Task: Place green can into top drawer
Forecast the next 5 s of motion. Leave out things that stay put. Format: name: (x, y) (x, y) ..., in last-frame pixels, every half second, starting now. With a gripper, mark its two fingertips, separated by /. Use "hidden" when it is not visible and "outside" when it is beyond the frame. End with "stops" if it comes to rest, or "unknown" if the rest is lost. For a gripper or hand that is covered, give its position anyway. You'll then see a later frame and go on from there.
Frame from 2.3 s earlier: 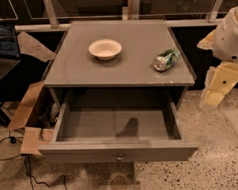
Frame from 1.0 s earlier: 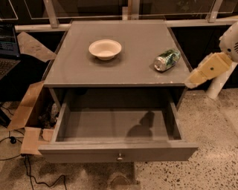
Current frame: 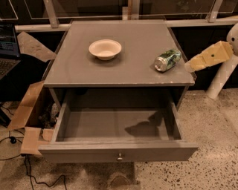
yellow-fingered robot gripper: (186, 68)/(190, 66) (185, 60)/(189, 58) (188, 50)/(191, 50) (191, 42)/(200, 47) (191, 40)/(218, 55) (188, 35)/(229, 61) (177, 24)/(214, 58) (178, 23)/(214, 58) (176, 29)/(212, 63) (164, 37)/(202, 69) (152, 45)/(192, 75)

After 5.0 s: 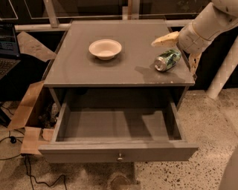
yellow-fingered robot gripper: (152, 45)/(192, 75) (143, 41)/(184, 69) (141, 39)/(181, 67) (144, 39)/(182, 68) (154, 39)/(188, 71) (162, 37)/(192, 73) (158, 38)/(188, 72) (156, 37)/(186, 72) (154, 37)/(184, 72) (155, 41)/(182, 73) (156, 45)/(178, 72)

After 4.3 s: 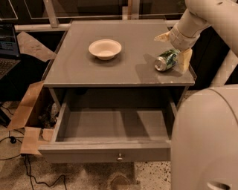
green can: (167, 60) (167, 60) (166, 59) (165, 59) (165, 59) (167, 59) (173, 58) (182, 65) (186, 67) (187, 66) (192, 64)
yellow-fingered robot gripper: (155, 39)/(183, 73) (156, 44)/(179, 72) (157, 48)/(175, 69) (159, 51)/(172, 66) (159, 51)/(171, 66) (160, 51)/(173, 65) (166, 49)/(180, 63) (175, 57)/(191, 68) (178, 59)/(193, 69) (180, 59)/(194, 68) (184, 56)/(197, 66)

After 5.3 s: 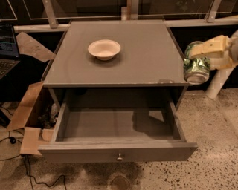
green can: (197, 63) (191, 75) (188, 79) (181, 92) (171, 105) (160, 114) (151, 117) (147, 117) (148, 120) (148, 122) (149, 125)
yellow-fingered robot gripper: (190, 53)/(203, 65) (186, 66)/(198, 78) (182, 71)/(194, 83) (176, 85)/(187, 97) (166, 98)/(177, 109) (155, 107)/(166, 117) (145, 110)/(157, 120) (141, 110)/(153, 120) (141, 113)/(153, 122) (142, 116)/(153, 125) (142, 118)/(154, 127)

